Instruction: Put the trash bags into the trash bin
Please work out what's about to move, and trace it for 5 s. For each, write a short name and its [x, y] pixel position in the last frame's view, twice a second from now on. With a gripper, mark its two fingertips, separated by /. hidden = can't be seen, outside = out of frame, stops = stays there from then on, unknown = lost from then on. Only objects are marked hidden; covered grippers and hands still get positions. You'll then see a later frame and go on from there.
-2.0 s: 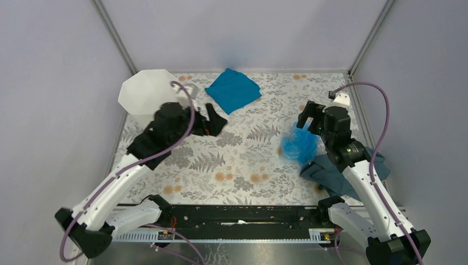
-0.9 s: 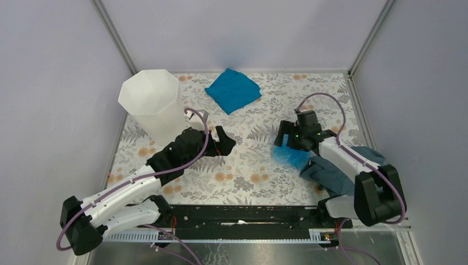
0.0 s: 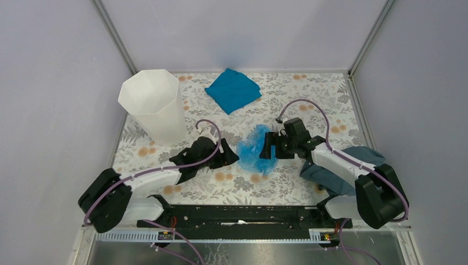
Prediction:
translucent blue trash bag: [257, 151] [258, 151] [258, 151] [242, 151] [223, 154] [223, 154] [234, 149] [244, 149] [246, 151] [244, 140] [253, 63]
robot's left gripper: [226, 161]/[238, 157] [241, 161]/[247, 158] [242, 158]/[242, 158] [223, 124]/[223, 124] [229, 130]/[229, 130] [228, 129]/[228, 129] [214, 142]/[228, 141] [221, 161]/[235, 160] [240, 164]/[248, 165] [228, 118]/[228, 118] [216, 95]/[216, 95]
robot's right gripper: [260, 156]/[276, 156] [261, 159]/[274, 158] [263, 159]/[275, 158] [258, 151]/[275, 149] [226, 160]/[244, 147] [223, 149]/[234, 143] [250, 138]/[250, 138] [259, 141]/[259, 141] [258, 143]/[258, 143] [271, 131]/[271, 131] [281, 96]/[281, 96]

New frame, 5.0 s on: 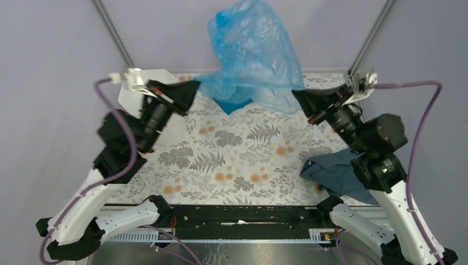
translucent blue trash bag: [253, 59] [247, 129] [245, 97] [251, 140] [249, 143] [232, 132] [208, 121] [224, 141] [240, 161] [234, 162] [229, 163]
robot's left gripper: [205, 80]/[205, 80] [226, 142]/[226, 142] [211, 96]/[211, 96] [219, 125]/[219, 125] [218, 132]/[218, 132] [208, 111]/[208, 111] [240, 113]/[240, 113] [249, 144]/[260, 156] [227, 137]/[247, 149] [217, 162]/[231, 167] [206, 171]/[219, 171]
robot's right gripper: [290, 87]/[290, 87] [269, 138]/[269, 138] [282, 97]/[282, 97] [269, 122]/[269, 122] [269, 124]/[271, 124] [272, 128]/[292, 124] [270, 122]/[289, 119] [276, 138]/[295, 141] [287, 132]/[309, 135] [266, 154]/[283, 154] [264, 162]/[277, 167]

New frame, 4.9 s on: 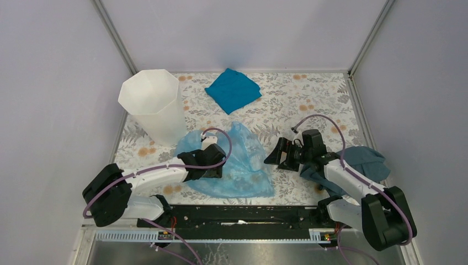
translucent blue trash bag: [229, 163] [229, 164] [229, 164] [241, 154] [266, 144] [272, 148] [285, 149] [310, 149] [345, 147] [299, 119] [254, 89]
white faceted trash bin: [154, 106] [154, 106] [154, 106] [154, 106] [154, 106] [154, 106] [162, 110] [220, 123] [232, 124] stops
robot's left gripper: [206, 171]/[219, 171] [209, 172]/[221, 172] [211, 171]/[224, 172] [207, 126]/[228, 128] [178, 92]/[202, 90] [167, 91]/[184, 89] [185, 91]/[185, 91] [255, 127]/[255, 127] [257, 131]/[269, 139] [214, 112]/[240, 124] [170, 116]/[194, 121]
robot's right gripper: [264, 161]/[277, 166] [261, 166]/[273, 168] [242, 161]/[252, 160] [258, 147]/[258, 147] [282, 139]/[282, 139] [284, 143]/[284, 143] [294, 136]/[294, 136] [327, 125]/[327, 125] [346, 117]/[346, 117] [264, 83]/[264, 83] [251, 44]/[251, 44]

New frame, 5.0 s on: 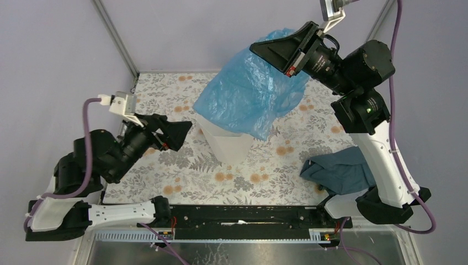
translucent blue trash bag: [250, 87] [242, 94] [234, 90] [214, 85] [223, 94] [240, 99] [243, 102] [240, 106] [245, 106] [239, 109] [238, 110]
robot's left gripper: [170, 116]/[193, 121] [177, 115]/[202, 117] [173, 109]/[199, 110] [161, 109]/[187, 108] [161, 109]/[186, 108] [206, 102]/[227, 105] [215, 115]/[234, 121] [191, 97]/[217, 99] [228, 112]/[243, 114] [206, 103]/[227, 106] [185, 112]/[201, 110]
robot's right gripper: [250, 44]/[250, 44] [245, 55]/[245, 55] [223, 44]/[223, 44] [215, 38]/[215, 38] [245, 56]/[245, 56] [251, 64]/[251, 64] [245, 76]/[245, 76] [246, 78]/[246, 78] [246, 80]/[246, 80] [229, 93]/[229, 93] [218, 99]/[218, 99]

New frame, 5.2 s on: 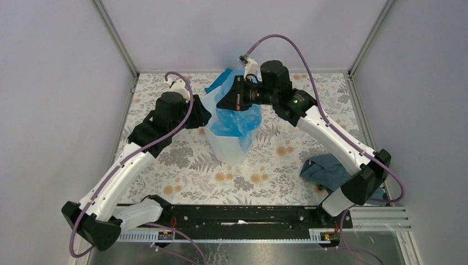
translucent blue trash bag: [237, 111] [244, 115] [246, 115] [247, 115] [247, 115] [248, 113] [248, 111] [248, 112] [248, 115] [248, 117] [246, 120]
white faceted trash bin: [230, 124] [244, 126] stops
robot's left gripper: [203, 115]/[211, 114] [208, 119]/[223, 117] [218, 111]/[231, 114] [238, 118]/[243, 118] [240, 116]/[240, 116] [236, 121]/[236, 121] [234, 122]/[234, 122] [220, 121]/[220, 121] [212, 134]/[212, 134] [209, 135]/[209, 135] [208, 141]/[209, 141]
robot's right gripper: [217, 105]/[217, 105] [222, 105]/[222, 105] [225, 99]/[225, 99] [224, 99]/[225, 99] [223, 103]/[232, 102] [253, 100]/[270, 98] [244, 101]/[261, 99] [262, 110]/[263, 110] [264, 135]/[264, 135] [274, 142]/[274, 142] [274, 151]/[278, 150]

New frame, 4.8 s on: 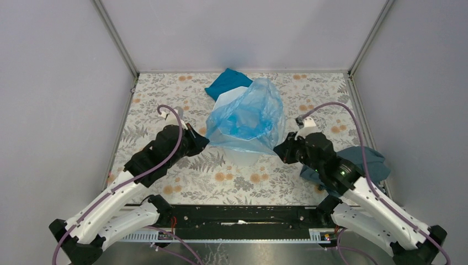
robot's left gripper: [208, 139]/[208, 139] [190, 141]/[207, 138] [207, 99]/[229, 102] [218, 102]/[235, 108] [219, 102]/[224, 103] [215, 94]/[215, 94] [210, 87]/[210, 87] [197, 93]/[213, 93] [213, 95]/[229, 98] [212, 83]/[212, 83] [215, 92]/[216, 92]
robot's right gripper: [274, 148]/[275, 148] [282, 141]/[296, 138] [279, 99]/[298, 98] [269, 92]/[277, 90] [264, 91]/[271, 90] [266, 85]/[266, 85] [269, 83]/[269, 83] [268, 85]/[268, 85] [268, 86]/[268, 86] [268, 84]/[268, 84] [269, 87]/[272, 88]

